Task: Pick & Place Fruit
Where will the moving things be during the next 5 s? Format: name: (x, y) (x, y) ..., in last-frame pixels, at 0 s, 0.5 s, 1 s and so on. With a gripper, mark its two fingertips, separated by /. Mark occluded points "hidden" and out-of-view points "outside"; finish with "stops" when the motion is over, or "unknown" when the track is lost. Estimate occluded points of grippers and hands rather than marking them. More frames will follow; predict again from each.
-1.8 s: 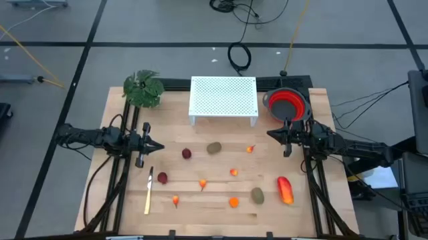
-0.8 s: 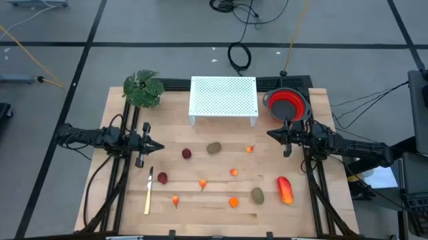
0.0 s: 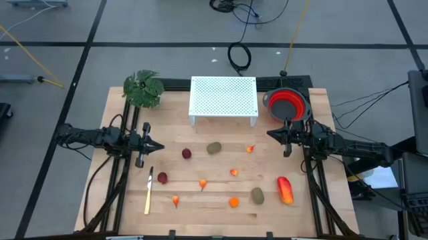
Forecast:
robot's right gripper: (267, 133)/(267, 133) (267, 133)/(267, 133) (267, 132)/(267, 132) (267, 132)/(267, 132) (275, 115)/(275, 115) (284, 105)/(284, 105) (285, 98)/(285, 98) (290, 101)/(290, 101) (288, 106)/(288, 106) (289, 103)/(290, 103) (279, 101)/(286, 99)

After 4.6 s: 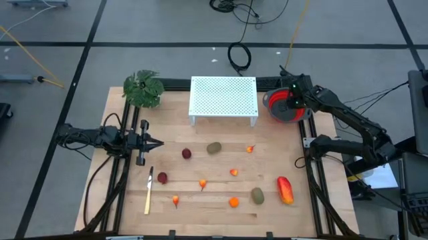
red and gray colander: (287, 105) (287, 105) (287, 105) (287, 105) (287, 105) (286, 105) (290, 100) (288, 100) (283, 73) (263, 79) (244, 84)
robot's left gripper: (164, 143)/(164, 144) (164, 143)/(164, 144) (164, 143)/(164, 144) (164, 143)/(164, 144) (164, 143)/(164, 144) (164, 143)/(164, 144) (164, 144)/(164, 145) (164, 144)/(164, 145) (161, 139)/(160, 140) (158, 137)/(158, 138) (156, 131)/(156, 132)
robot's right gripper: (287, 101)/(289, 101) (276, 101)/(283, 99) (270, 117)/(275, 112) (273, 124)/(277, 118) (282, 123)/(287, 117) (284, 126)/(288, 120) (285, 122)/(285, 121) (284, 114)/(285, 113) (283, 92)/(283, 91) (270, 97)/(270, 97) (257, 101)/(256, 101)

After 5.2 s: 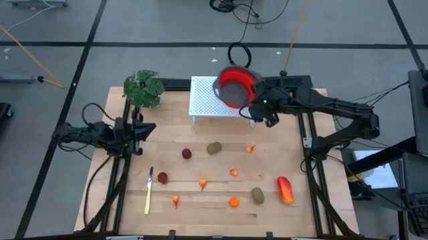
red and gray colander: (236, 87) (231, 89) (232, 99) (232, 107) (231, 112) (227, 118) (225, 119) (223, 119) (221, 116) (217, 108) (211, 93)
robot's left gripper: (157, 125)/(157, 126) (171, 115)/(171, 116) (192, 110)/(192, 111) (203, 102)/(203, 103) (205, 98)/(204, 104) (206, 105)/(202, 111) (209, 112)/(204, 117) (208, 114)/(207, 115) (202, 116)/(202, 116) (198, 110)/(198, 110) (192, 99)/(192, 99)
robot's right gripper: (252, 103)/(252, 103) (249, 105)/(249, 104) (252, 112)/(251, 112) (252, 118)/(252, 118) (253, 120)/(252, 119) (248, 125)/(247, 125) (246, 127)/(245, 127) (246, 129)/(245, 128) (241, 118)/(239, 116) (243, 115)/(240, 108) (247, 112)/(246, 104)

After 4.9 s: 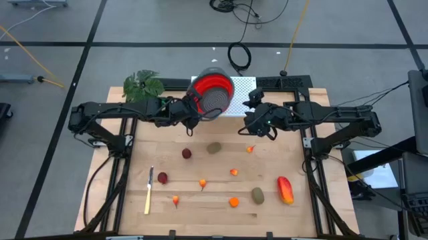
red and gray colander: (211, 93) (209, 92) (210, 93) (206, 90) stops
robot's left gripper: (193, 100)/(193, 100) (191, 97)/(190, 97) (191, 97)/(191, 97) (189, 96)/(189, 96) (186, 93)/(186, 93) (186, 96)/(185, 96) (186, 96)/(185, 98) (191, 93)/(189, 95) (190, 96)/(188, 98) stops
robot's right gripper: (245, 112)/(244, 104) (252, 116)/(252, 114) (255, 118)/(255, 118) (260, 119)/(260, 119) stops

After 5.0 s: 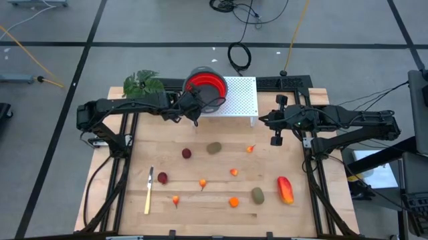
robot's left gripper: (191, 97)/(189, 101) (191, 93)/(187, 100) (187, 95)/(183, 103) (179, 105)/(178, 114) (178, 128)/(177, 138) (182, 154)/(180, 164) (201, 162)/(201, 172) (222, 158)/(223, 169) (223, 158)/(224, 168) (220, 162)/(219, 172) (217, 160)/(216, 171)
robot's right gripper: (259, 119)/(259, 119) (259, 119)/(259, 119) (259, 119)/(259, 119) (259, 119)/(259, 119) (259, 119)/(259, 119) (261, 127)/(261, 127) (266, 141)/(266, 141) (268, 147)/(268, 147) (268, 147)/(268, 147) (267, 149)/(267, 149) (264, 156)/(264, 156)

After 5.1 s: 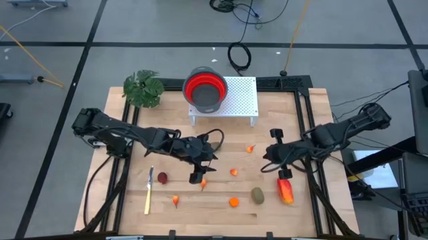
robot's left gripper: (217, 159)/(216, 169) (206, 158)/(204, 169) (188, 153)/(187, 163) (177, 150)/(175, 160) (171, 149)/(169, 158) (169, 149)/(167, 159) (169, 149)/(167, 159) (169, 149)/(167, 159) (169, 148)/(167, 157) (169, 145)/(168, 154) (170, 144)/(168, 153)
robot's right gripper: (264, 158)/(264, 158) (262, 161)/(262, 161) (262, 166)/(262, 166) (266, 171)/(266, 171) (272, 177)/(272, 177) (284, 180)/(284, 180) stops

